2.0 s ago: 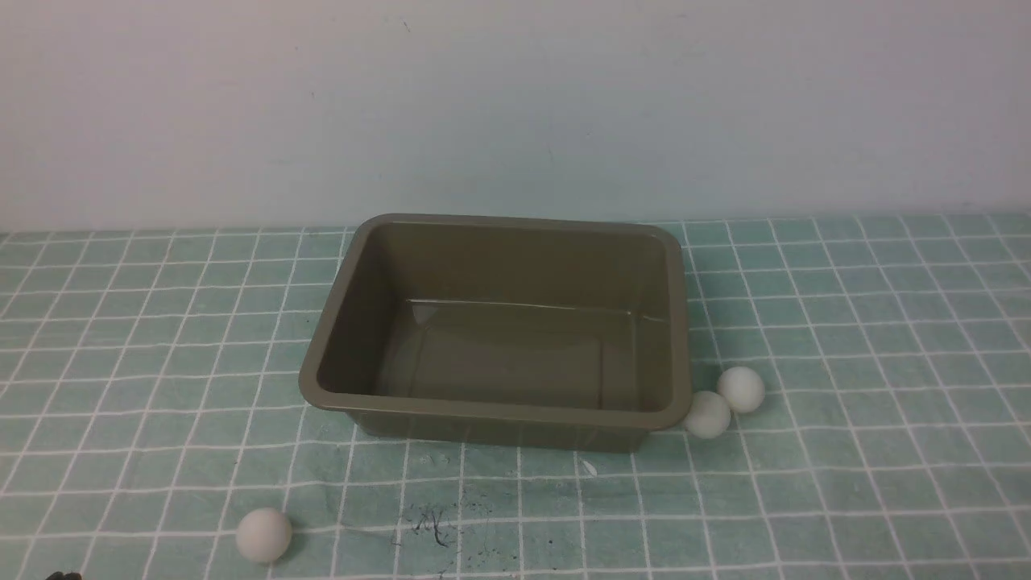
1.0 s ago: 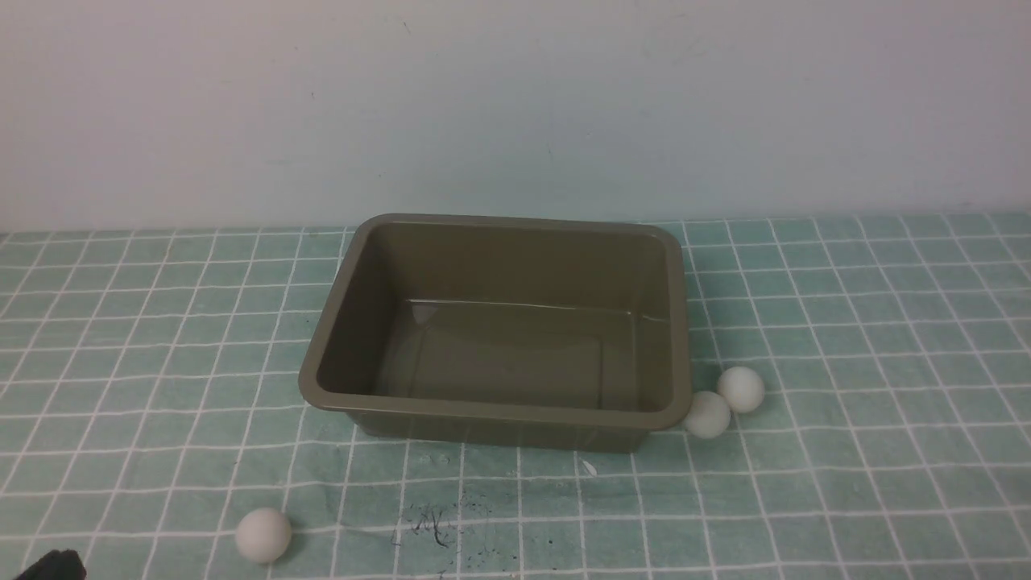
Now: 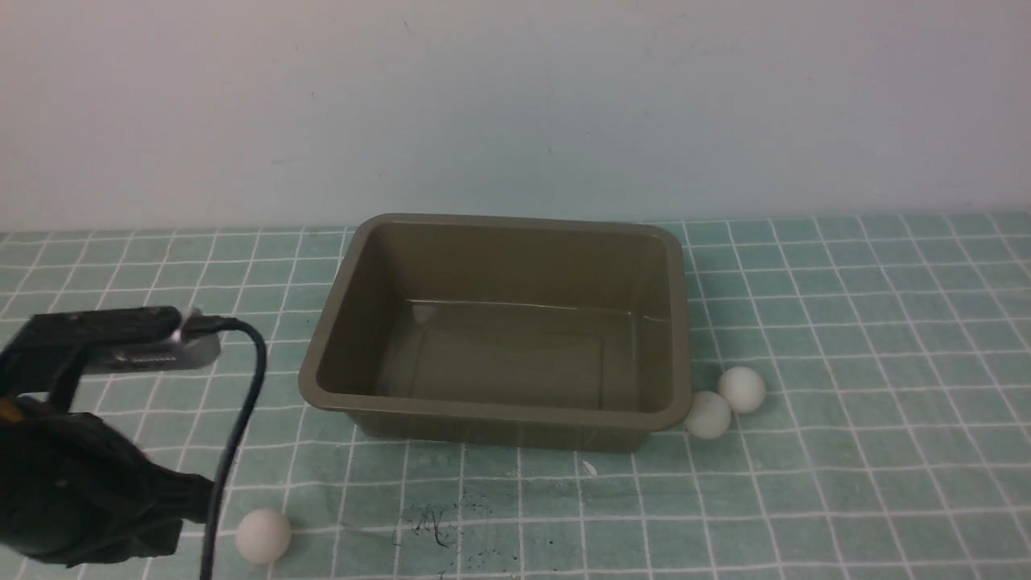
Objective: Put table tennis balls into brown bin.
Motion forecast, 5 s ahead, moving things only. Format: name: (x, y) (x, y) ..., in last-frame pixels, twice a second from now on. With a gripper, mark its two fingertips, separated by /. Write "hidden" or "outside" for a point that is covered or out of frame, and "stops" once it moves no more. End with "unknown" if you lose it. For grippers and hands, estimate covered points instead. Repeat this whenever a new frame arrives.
white table tennis ball: (263, 535) (257, 503) (251, 470) (269, 437) (382, 398) (439, 397) (440, 408) (429, 408) (420, 407) (426, 403) (455, 403)
white table tennis ball: (741, 388) (741, 388) (741, 388) (741, 388) (741, 388) (767, 357) (701, 345) (562, 359) (447, 370) (432, 366) (455, 365)
white table tennis ball: (707, 414) (707, 414) (707, 414) (707, 414) (707, 414) (707, 414) (707, 414) (707, 414) (710, 414) (714, 376) (651, 260)
robot's left gripper: (165, 531)/(165, 531) (216, 484)/(222, 485) (245, 517)/(299, 523) (262, 374)/(304, 383) (406, 326)/(451, 335) (296, 163)/(298, 164) (154, 291)/(154, 291) (186, 468)/(186, 468) (186, 462)/(186, 462) (178, 459)/(178, 459) (183, 446)/(183, 446)
robot's right gripper: outside (1004, 439)/(1004, 439) (933, 380)/(934, 380) (909, 299)/(914, 299) (751, 341)/(807, 337) (728, 387)/(766, 390) (645, 255)/(684, 253) (725, 258)/(781, 233) (741, 393)/(774, 394) (713, 414)/(749, 414) (610, 218)/(657, 213)

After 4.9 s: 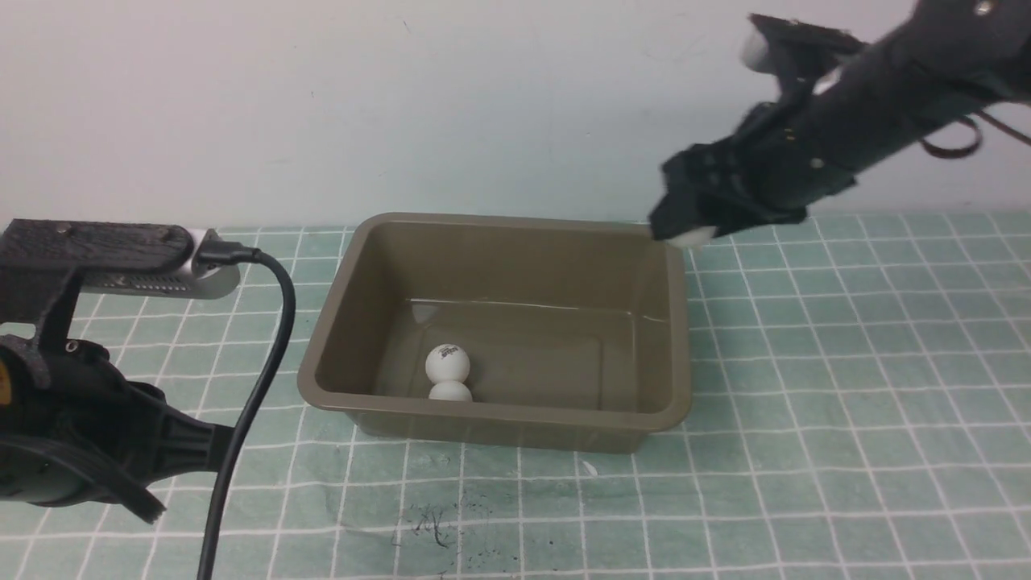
white table tennis ball: (449, 403) (472, 404) stops
white table tennis ball: (448, 366) (473, 365) stops
white table tennis ball: (689, 224) (535, 365) (531, 354) stops
robot's left gripper: (183, 447)/(183, 447) (183, 447)/(183, 447) (210, 379)/(210, 379) (195, 385)/(195, 385) (27, 404)/(27, 404) (27, 431)/(27, 431) outside stops
robot's right gripper: (659, 225)/(700, 226) (802, 72)/(835, 59) outside outside outside outside outside outside outside outside outside

